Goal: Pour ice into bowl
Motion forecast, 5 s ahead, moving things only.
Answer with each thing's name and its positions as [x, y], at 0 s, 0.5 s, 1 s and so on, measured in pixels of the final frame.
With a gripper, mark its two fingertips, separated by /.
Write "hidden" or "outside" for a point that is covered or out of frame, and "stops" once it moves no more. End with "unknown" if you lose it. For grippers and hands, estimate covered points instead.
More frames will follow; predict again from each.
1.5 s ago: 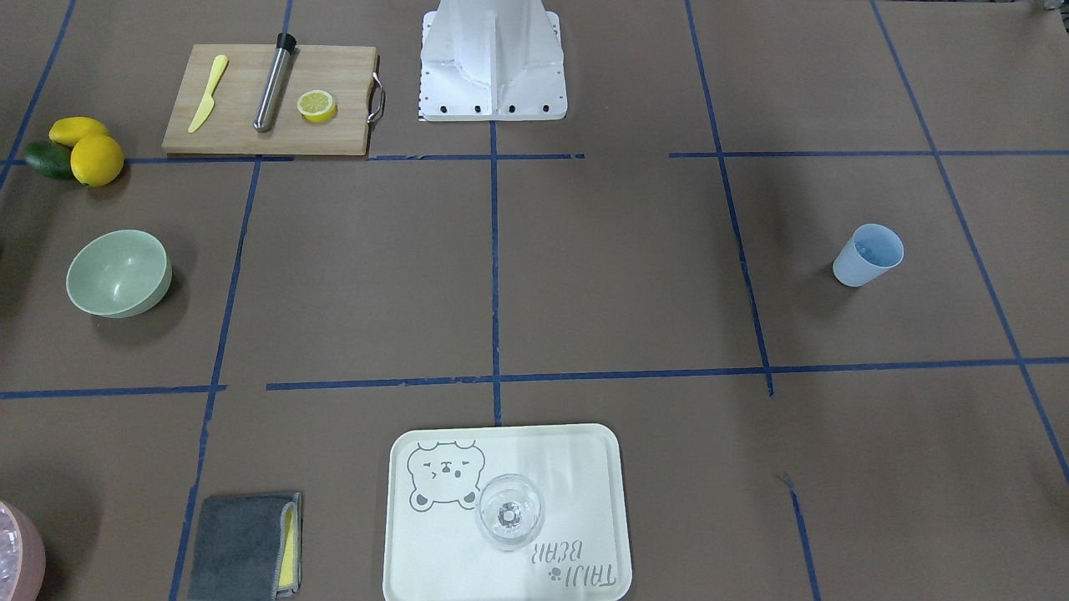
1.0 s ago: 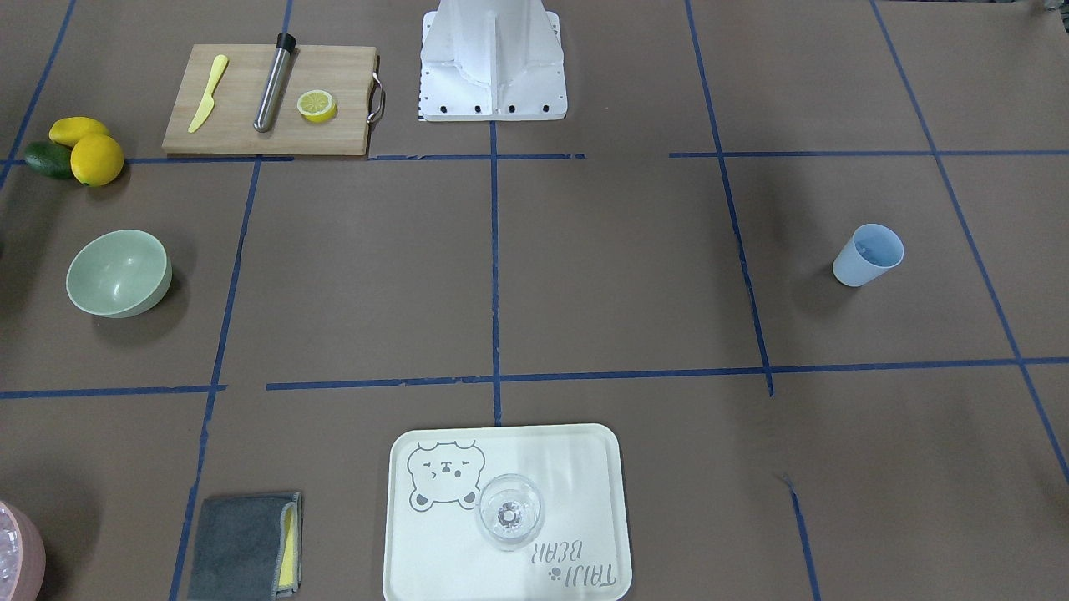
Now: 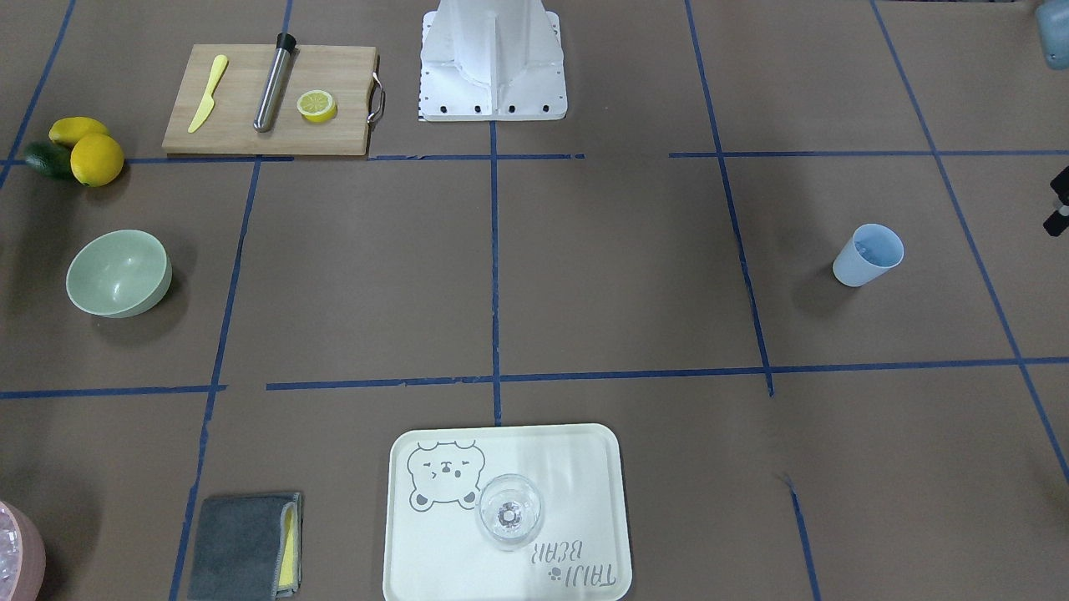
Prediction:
green bowl: [119, 274] [119, 274] [120, 274] [141, 268] [162, 262] [183, 256] [302, 255] [412, 258] [498, 267] [584, 275] [620, 268]
robot's left gripper: outside/[1055, 233] [1067, 212]/[996, 200] [994, 212]/[930, 201] [942, 213]/[881, 201] [947, 203]/[887, 192] [927, 188]/[872, 180] [871, 190]/[822, 187] [873, 207]/[825, 208] [876, 225]/[828, 228] [875, 236]/[826, 239] [870, 246]/[822, 250]
robot's right gripper: outside [53, 278]/outside [105, 277]/[51, 281] [105, 275]/[78, 277] [108, 268]/[105, 268] [153, 263]/[150, 264] [259, 273]/[257, 273] [392, 253]/[389, 253] [509, 250]/[506, 249] [567, 279]/[564, 279] [581, 270]/[579, 270]

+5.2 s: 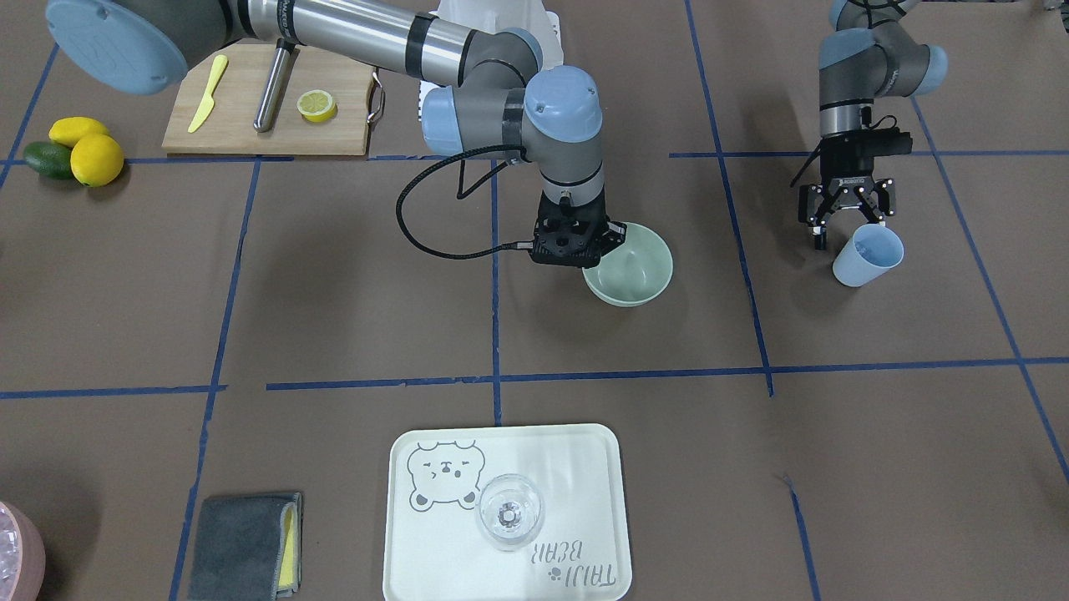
light blue cup: [867, 255] [867, 255] [867, 255] [868, 257] [870, 260] [872, 262] [841, 256] [809, 250] [786, 244] [773, 238] [758, 232]
clear ice cubes: hidden hidden hidden hidden hidden [870, 265] [839, 260] [807, 255] [784, 249] [773, 243] [759, 236]
robot's left gripper: [870, 246]/[822, 250] [870, 247]/[822, 251] [877, 248]/[829, 253] [891, 256]/[841, 262] [890, 269]/[841, 276] [893, 279]/[852, 283] [871, 275]/[827, 275] [825, 276]/[778, 272] [809, 269]/[761, 265] [791, 269]/[741, 273] [785, 248]/[739, 260]
robot's right gripper: [584, 264]/[581, 264] [588, 254]/[586, 253] [606, 250]/[572, 247] [622, 240]/[566, 237] [604, 259]/[546, 254] [532, 271]/[473, 266] [480, 275]/[420, 268] [431, 261]/[371, 255] [406, 255]/[346, 248] [396, 248]/[337, 243] [394, 248]/[335, 243]

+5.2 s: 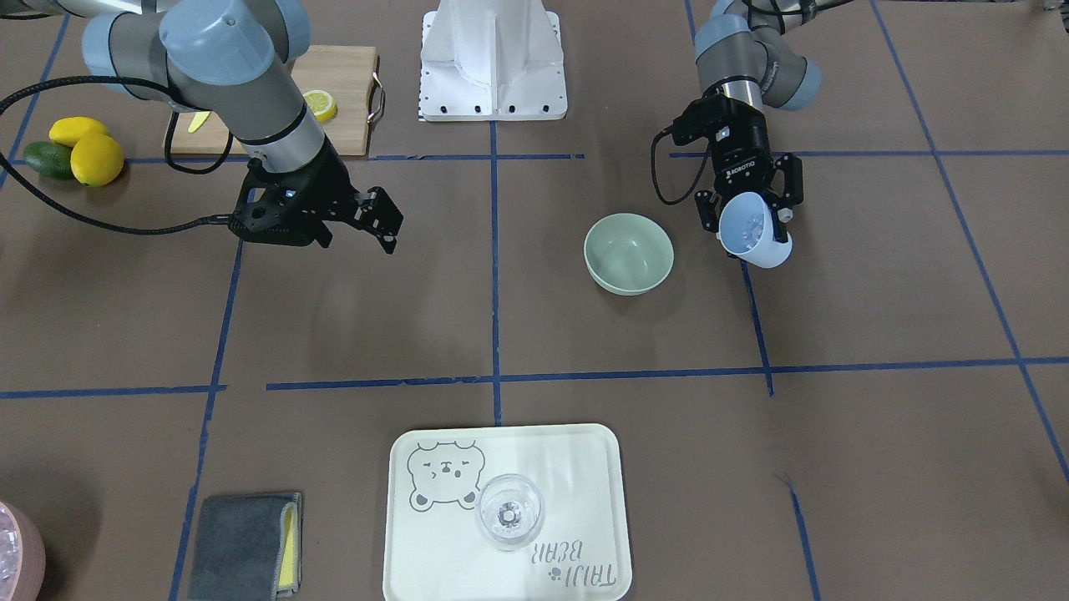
light blue cup: [753, 230] [744, 229] [737, 227] [733, 223] [729, 220] [725, 217] [721, 215] [718, 214] [716, 213] [717, 212] [759, 208]
clear ice cubes: [755, 234] hidden hidden hidden [628, 252] [626, 257] [623, 265] stops
robot's left gripper: [782, 244]/[739, 258] [770, 236]/[738, 254] [735, 238]/[716, 256] [723, 233]/[718, 252] [725, 225]/[730, 245] [722, 223]/[729, 243] [719, 219]/[723, 240] [707, 213]/[706, 234] [688, 221]/[692, 238] [711, 221]/[714, 235] [770, 220]/[754, 230]

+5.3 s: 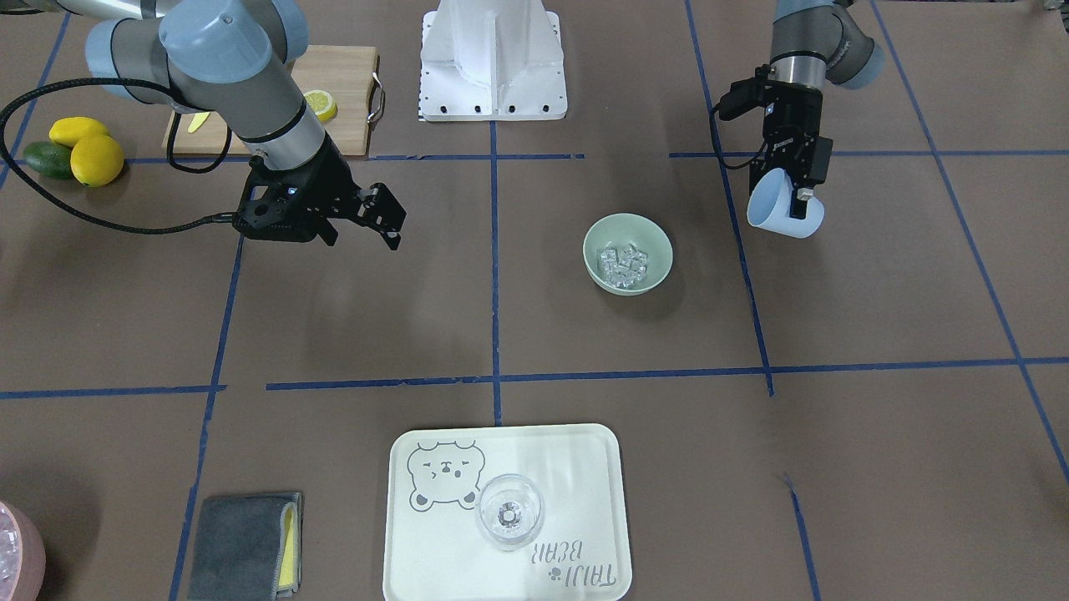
light blue cup: [785, 205] [802, 199] [824, 211] [846, 225] [868, 238] [878, 245] [875, 248] stops
robot's left gripper: [796, 220]/[768, 227] [823, 220]/[781, 220] [842, 226]/[796, 224] [876, 242]/[832, 240] [887, 257]/[847, 257] [900, 263]/[860, 265] [910, 260]/[857, 263] [913, 258]/[857, 261] [916, 258]/[858, 260] [927, 261]/[866, 262] [947, 263]/[882, 264]
robot's right gripper: [395, 245]/[337, 242] [418, 235]/[361, 232] [459, 216]/[403, 214] [505, 204]/[450, 203] [537, 189]/[483, 188] [573, 198]/[519, 198] [600, 221]/[545, 221] [621, 242]/[565, 239] [618, 254]/[566, 250] [606, 260]/[572, 256] [600, 254]/[597, 254]

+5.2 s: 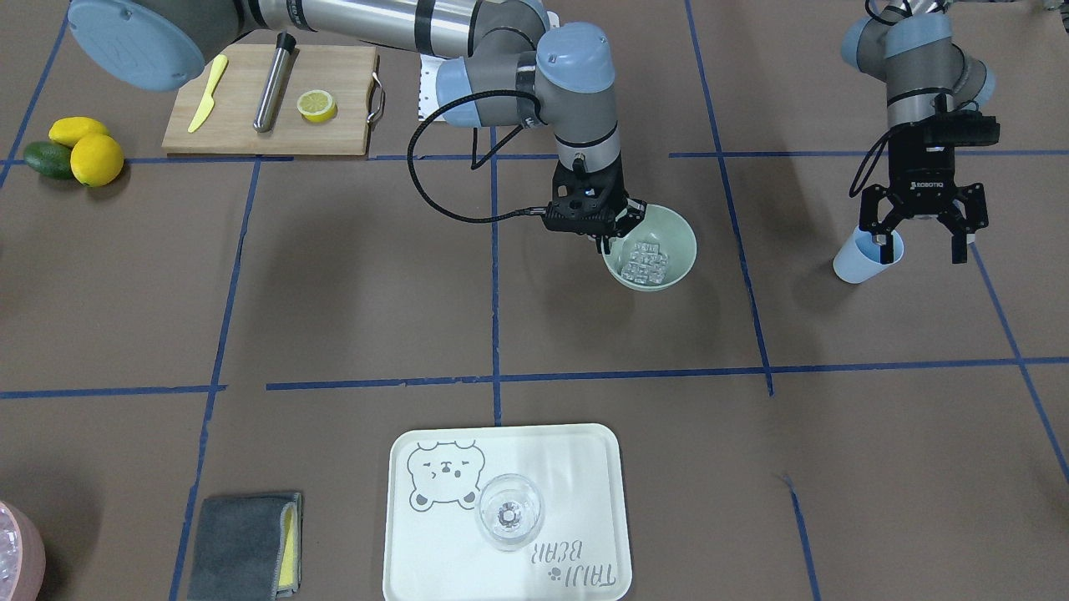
green bowl: [648, 247] [562, 258] [477, 269] [391, 280] [275, 278] [157, 275] [116, 274] stops
clear ice cubes: [643, 260] [562, 271] [482, 282] [401, 293] [290, 289] [177, 284] [136, 282] stops
robot's left gripper: [959, 264]/[891, 265] [1020, 284]/[940, 282] outside/[984, 312] outside/[1055, 333] outside outside outside outside outside outside outside
robot's right gripper: [605, 250]/[602, 249] [572, 238]/[569, 238] [455, 252]/[453, 252] [335, 289]/[331, 289] [186, 288]/[183, 288] [94, 276]/[91, 276] [82, 282]/[72, 281] [53, 278]/[1, 276] outside outside outside

